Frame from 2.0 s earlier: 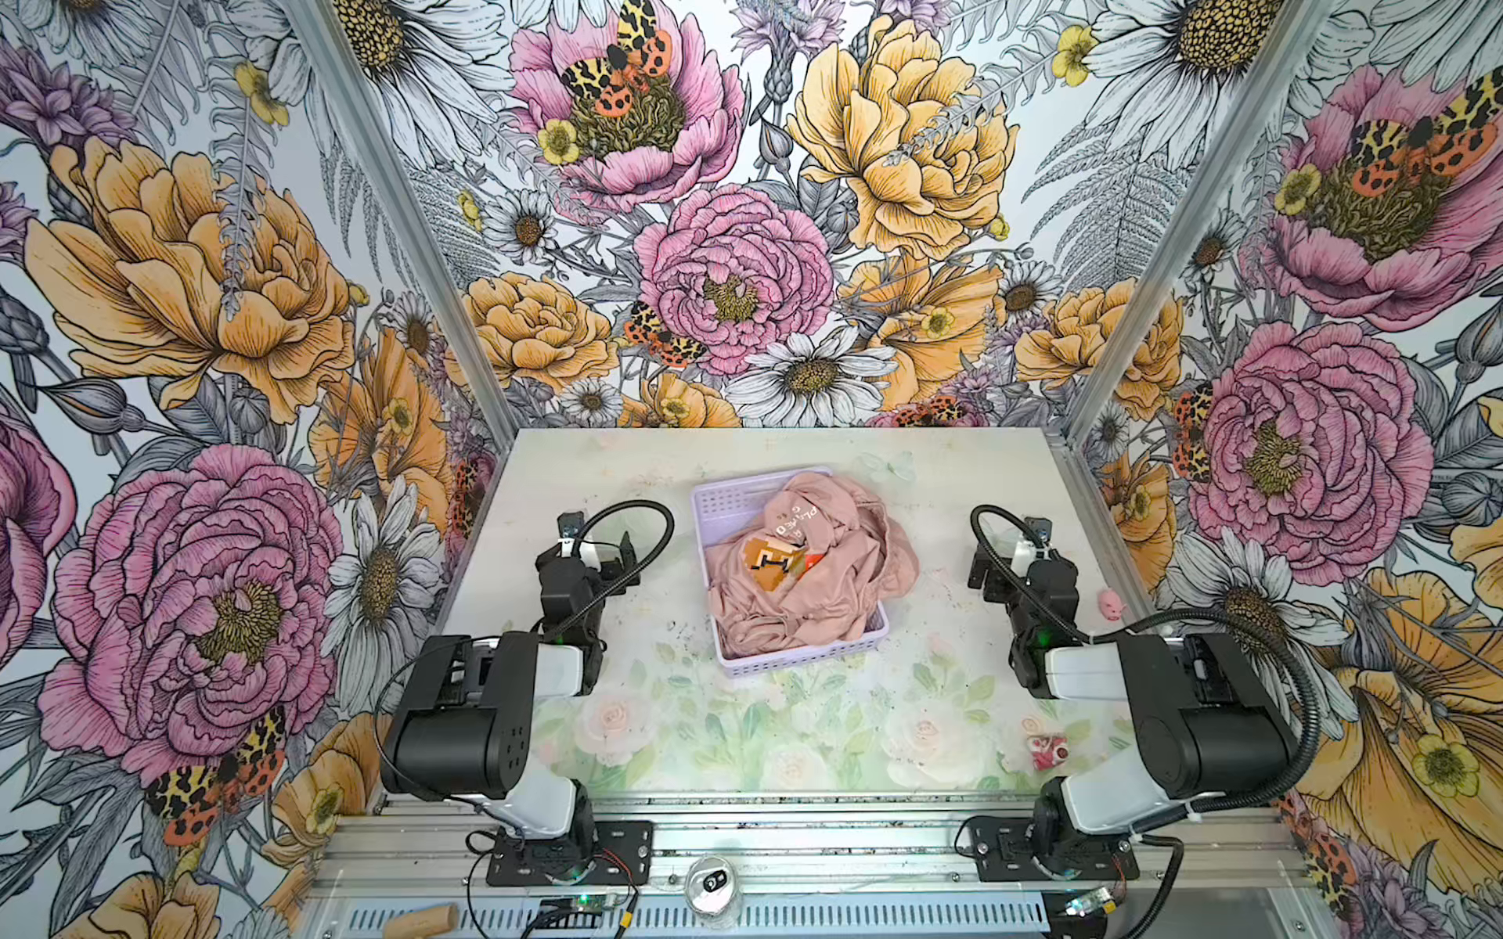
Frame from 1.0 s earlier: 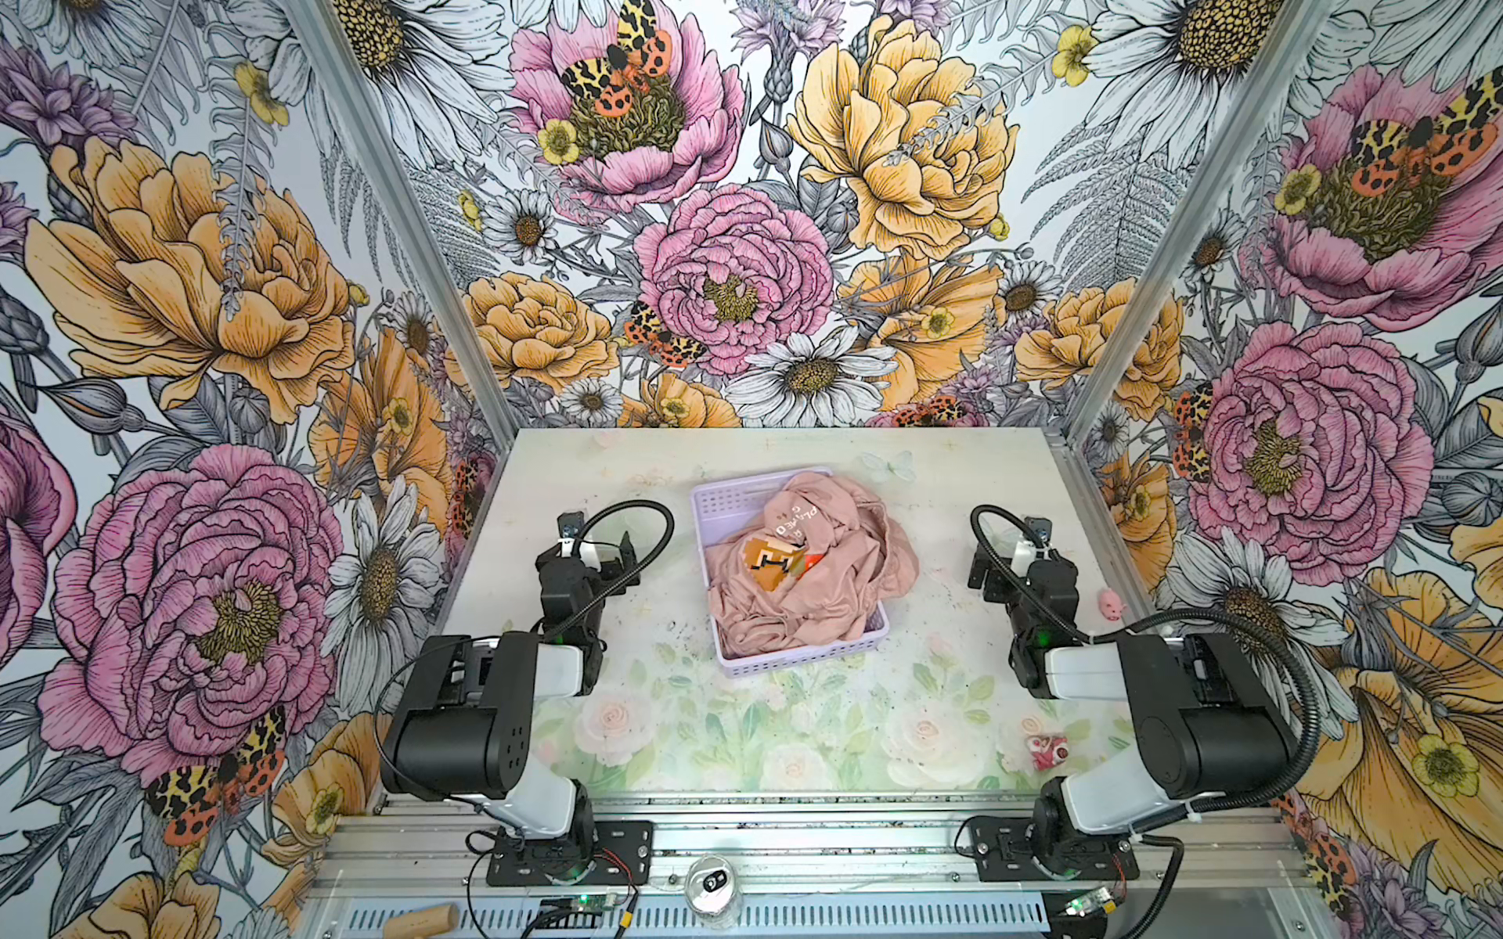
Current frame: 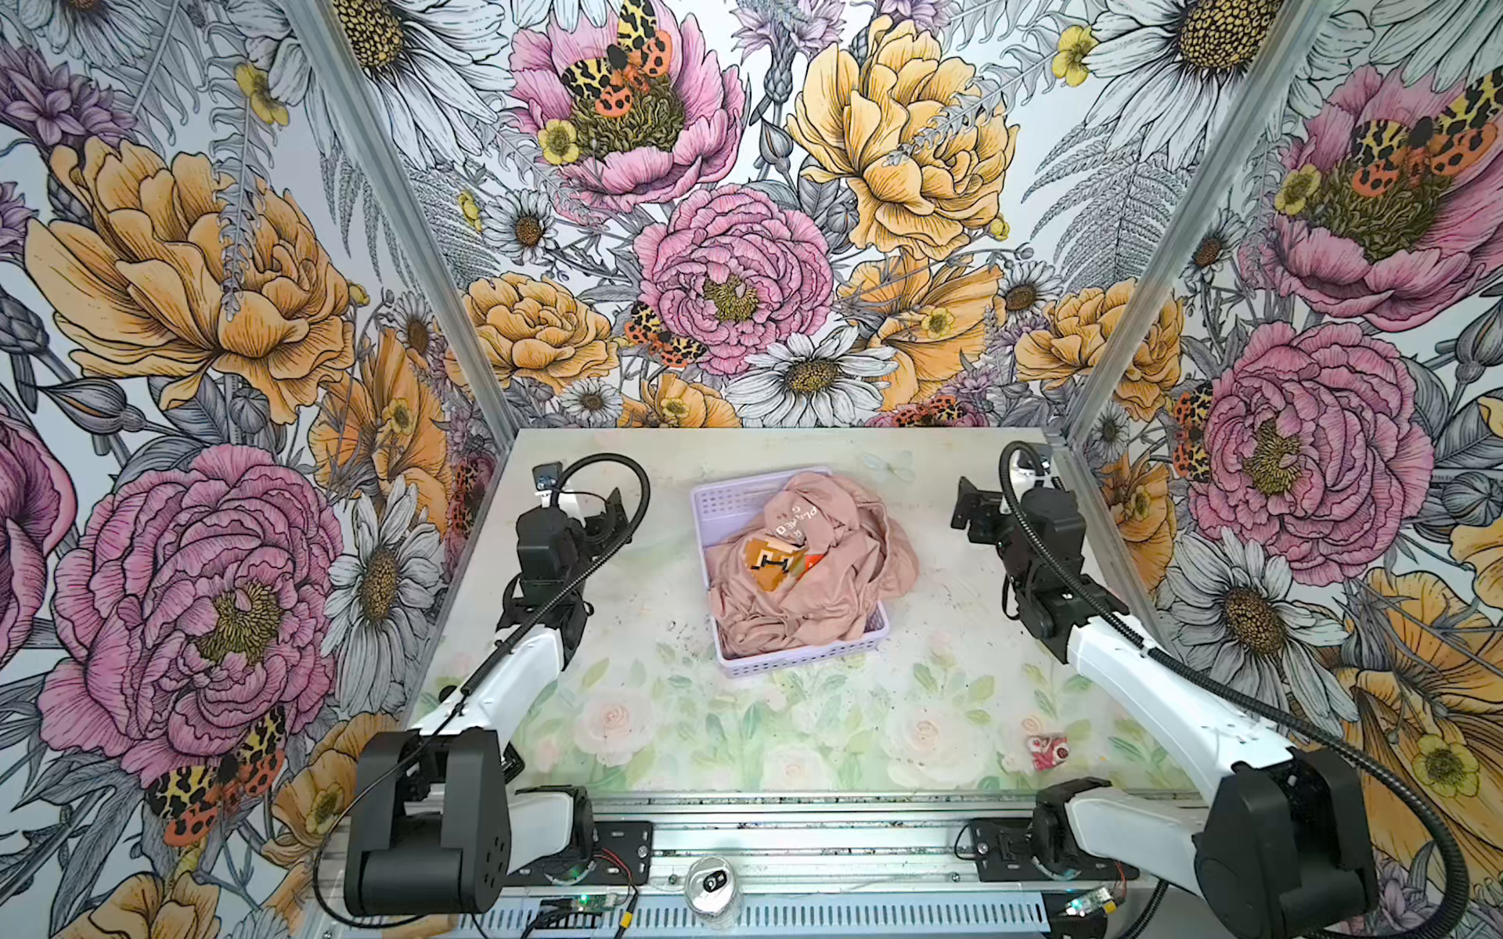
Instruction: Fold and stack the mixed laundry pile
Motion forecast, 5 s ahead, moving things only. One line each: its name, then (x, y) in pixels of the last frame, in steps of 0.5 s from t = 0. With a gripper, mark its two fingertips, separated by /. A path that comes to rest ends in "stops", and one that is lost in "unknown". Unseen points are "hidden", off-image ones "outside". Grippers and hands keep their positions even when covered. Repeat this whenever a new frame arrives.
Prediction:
lavender plastic basket: (789, 570) (789, 570) (789, 570) (775, 559) (804, 537) (954, 496) (1022, 479) stops
pink printed T-shirt: (794, 573) (794, 573) (794, 573) (786, 554) (818, 528) (965, 492) (1031, 481) (1031, 479) (1031, 479) (1027, 479) (964, 497)
pink drawstring garment: (822, 549) (822, 549) (822, 549) (809, 530) (836, 507) (975, 476) (1045, 467) stops
left gripper: (566, 488)/(618, 488) (576, 532)/(622, 542) (582, 544)/(626, 555) (582, 545)/(627, 556) (583, 545)/(628, 557) (600, 549)/(642, 564) (621, 552)/(661, 566) (630, 552)/(670, 566) (644, 554)/(684, 568) (645, 552)/(685, 566) (628, 556)/(668, 571)
right gripper: (961, 479)/(1012, 479) (741, 601)/(759, 574) (707, 636)/(716, 607) (717, 633)/(723, 616) (758, 611)/(762, 601) (883, 545)/(887, 536) (944, 518)/(949, 508) (943, 504)/(960, 492) (1022, 433)/(1058, 440) (1023, 448)/(1041, 451) (974, 453)/(984, 453)

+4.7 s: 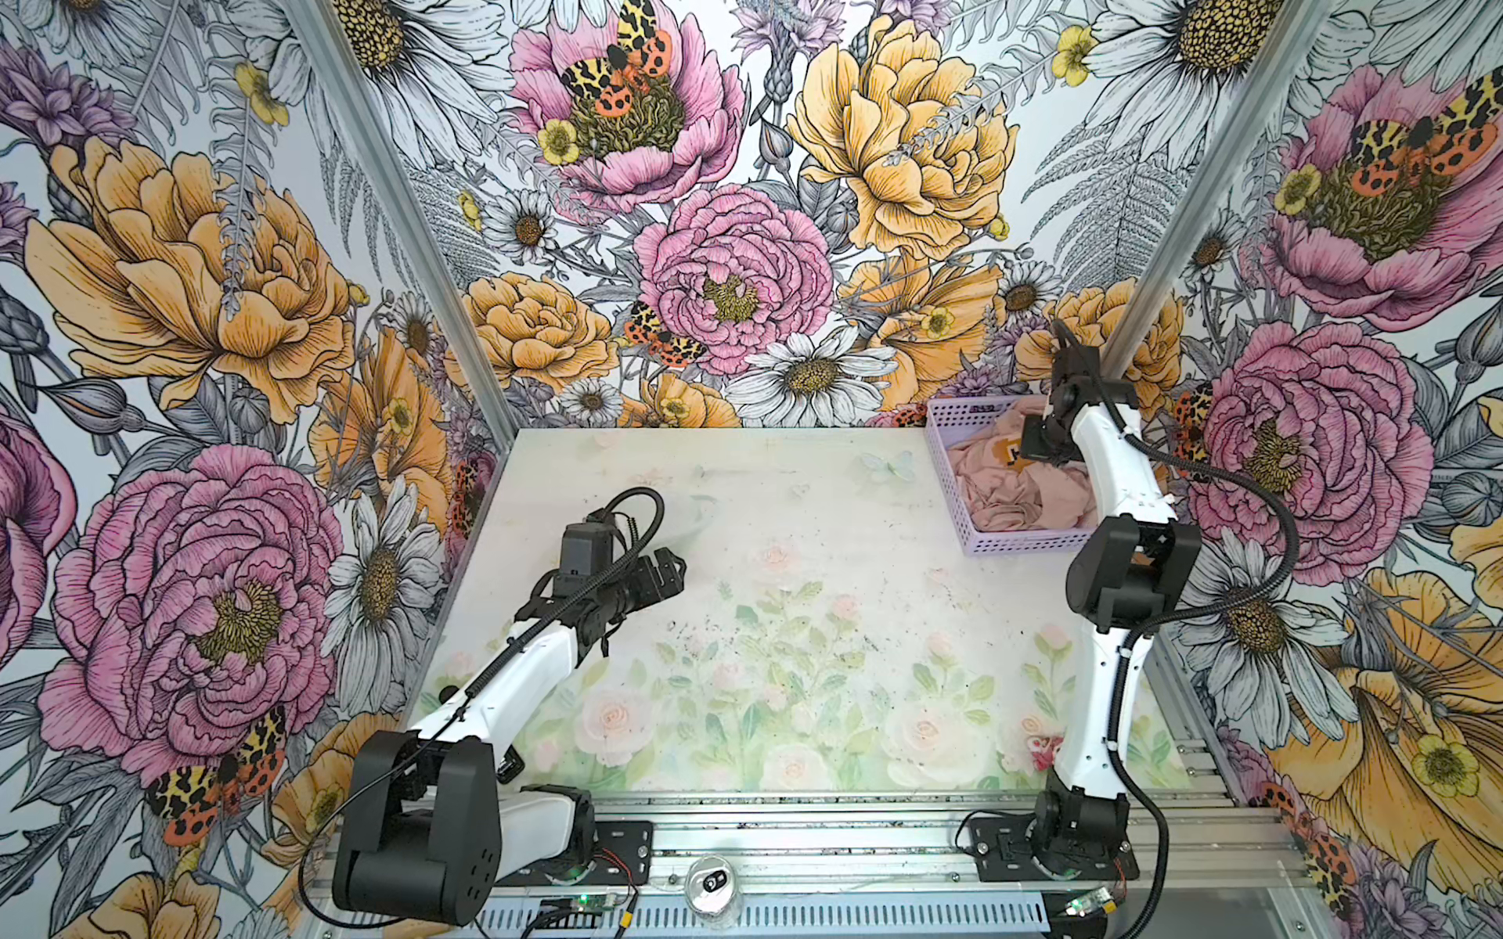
pink printed T-shirt: (1026, 479) (932, 505) (838, 532) (744, 559) (770, 594) (770, 594) (771, 594) (777, 595) (783, 596) (784, 588) (774, 571)
left gripper: (646, 552)/(686, 566) (618, 559)/(660, 574) (591, 566)/(634, 581) (564, 573)/(608, 589) (588, 588)/(631, 605) (611, 603)/(649, 620) (615, 600)/(651, 616) (626, 583)/(651, 595) (638, 566)/(652, 574) (636, 547)/(643, 551) (606, 531)/(613, 536)
right gripper: (1024, 453)/(1036, 455) (950, 452)/(958, 451) (875, 451)/(881, 448) (801, 451)/(803, 444) (841, 543)/(848, 516) (768, 638)/(775, 611) (787, 626)/(791, 617) (833, 601)/(837, 591) (879, 575)/(882, 566) (916, 552)/(918, 543) (909, 538)/(912, 529)

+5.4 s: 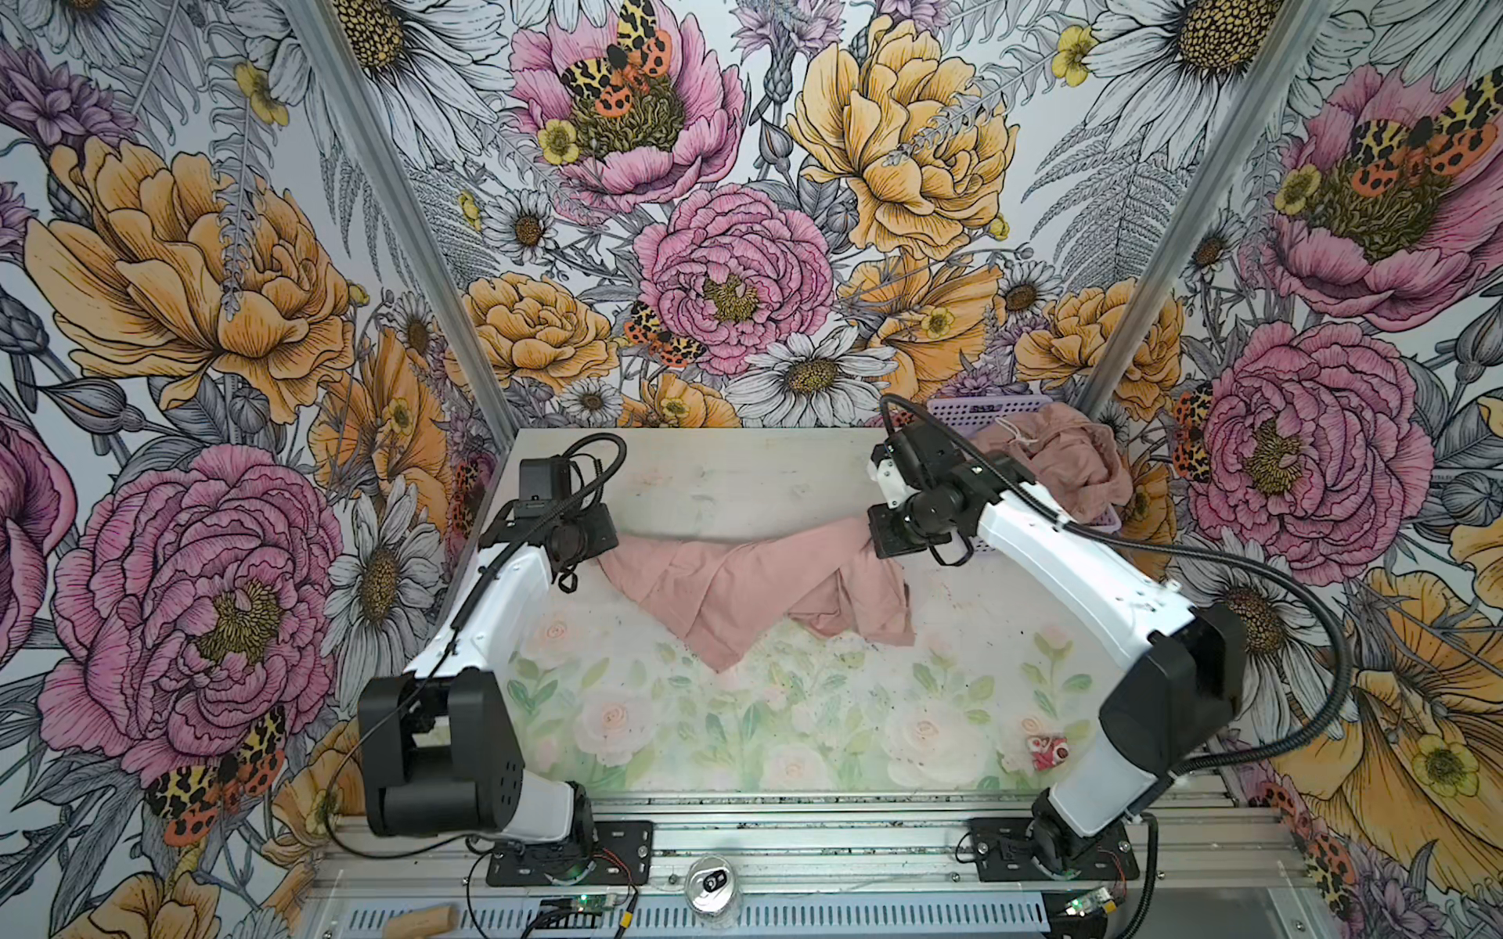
pink printed T-shirt: (763, 585) (766, 587) (766, 587) (766, 587) (766, 587) (770, 581) (751, 592) (745, 589) (750, 555) (756, 521) (760, 548)
left gripper: (599, 545)/(606, 549) (620, 563)/(664, 570) (708, 655)/(739, 671) (720, 657)/(734, 666) (721, 650)/(728, 655) (656, 594)/(663, 599) (581, 583)/(589, 588) (574, 588)/(581, 593) (563, 582)/(570, 587) (553, 576)/(560, 580) (560, 586)/(567, 591)
right gripper: (871, 533)/(874, 523) (876, 545)/(876, 514) (889, 560)/(889, 527) (895, 566)/(895, 533) (904, 585)/(904, 549) (877, 591)/(884, 559) (864, 584)/(871, 558) (850, 557)/(855, 547) (887, 505)/(890, 496) (923, 454)/(925, 445) (901, 506)/(905, 490)

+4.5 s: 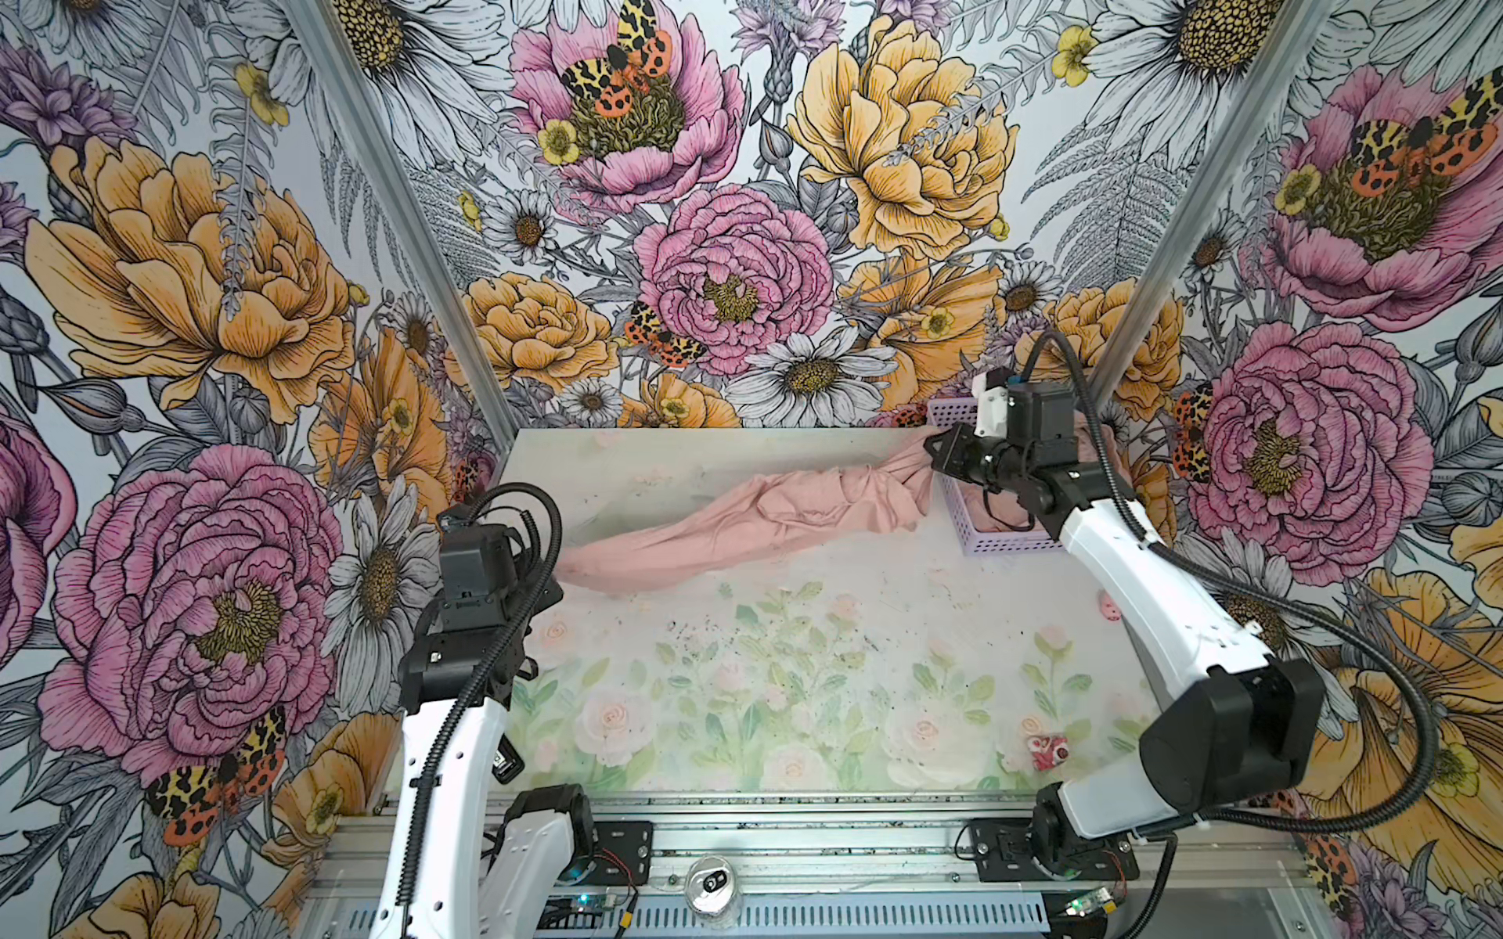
pink printed T-shirt: (756, 519) (760, 550) (763, 582) (766, 601) (766, 601) (788, 552) (763, 472) (763, 411) (776, 389) (789, 366) (805, 291)
left gripper: (552, 575)/(559, 580) (561, 587)/(568, 592) (570, 599)/(577, 603) (575, 606)/(582, 610) (575, 606)/(582, 610) (551, 507)/(558, 511) (513, 377)/(520, 382) (503, 274)/(510, 279) (516, 236)/(523, 240) (528, 197)/(536, 202) (531, 169)/(538, 174)
right gripper: (925, 451)/(928, 441) (899, 509)/(903, 494) (873, 568)/(879, 546) (861, 599)/(867, 578) (869, 589)/(874, 580) (943, 423)/(945, 416) (1033, 293)/(1036, 286) (1074, 182)/(1079, 173) (1090, 143)/(1096, 133) (1106, 103)/(1113, 94) (1153, 82)/(1160, 73)

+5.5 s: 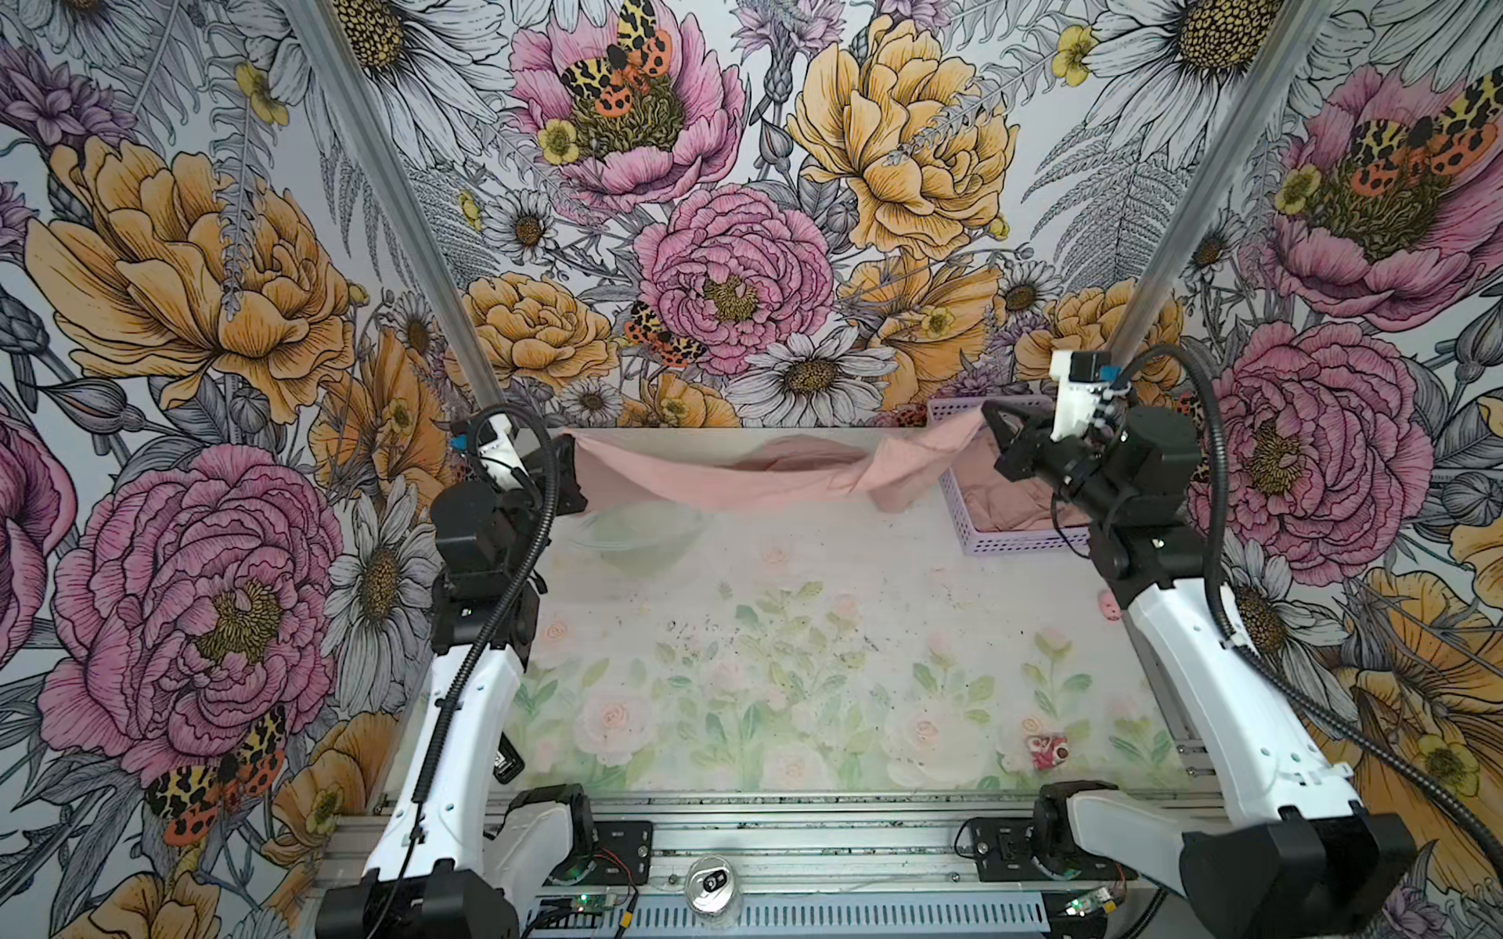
pink printed T-shirt: (782, 467) (761, 549) (770, 580) (770, 599) (770, 597) (770, 594) (770, 591) stops
left gripper: (568, 437)/(575, 441) (578, 603)/(585, 608) (585, 683)/(592, 688) (587, 709)/(594, 714) (605, 689)/(612, 694) (612, 671)/(619, 676) (611, 652)/(618, 657) (609, 640)/(616, 645) (604, 634)/(617, 637) (598, 630)/(619, 630) (594, 666)/(624, 663)
right gripper: (982, 413)/(986, 406) (989, 561)/(993, 554) (1017, 643)/(1022, 636) (1024, 660)/(1029, 653) (995, 593)/(999, 586) (979, 568)/(983, 561) (960, 545)/(965, 538) (943, 529)/(947, 522) (932, 520)/(938, 505) (922, 511)/(931, 483) (937, 556)/(948, 526)

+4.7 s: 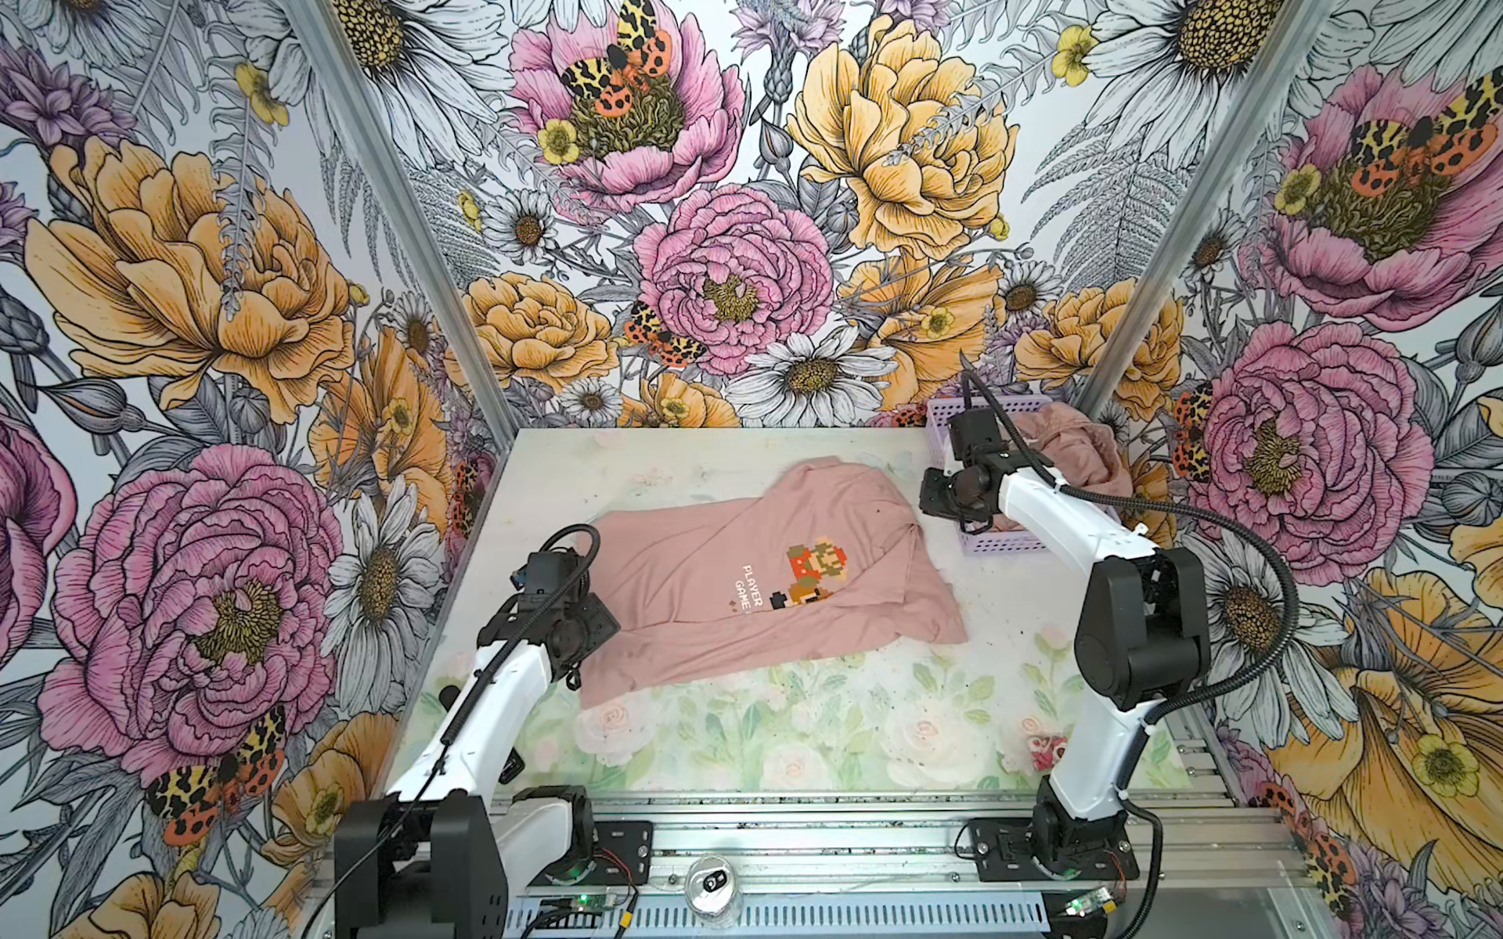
left gripper: (594, 627)/(620, 627) (594, 686)/(627, 682) (592, 697)/(622, 690) (592, 696)/(610, 692) (591, 696)/(601, 694) (590, 701)/(600, 699) (591, 708)/(600, 706) (592, 715)/(605, 711) (584, 698)/(609, 692) (578, 658)/(611, 653) (578, 664)/(613, 657)
right gripper: (921, 509)/(930, 479) (945, 580)/(956, 549) (949, 627)/(958, 596) (947, 630)/(954, 609) (950, 632)/(954, 619) (959, 633)/(964, 622) (968, 641)/(973, 631) (975, 649)/(981, 633) (958, 635)/(968, 605) (909, 628)/(925, 598) (909, 634)/(925, 606)

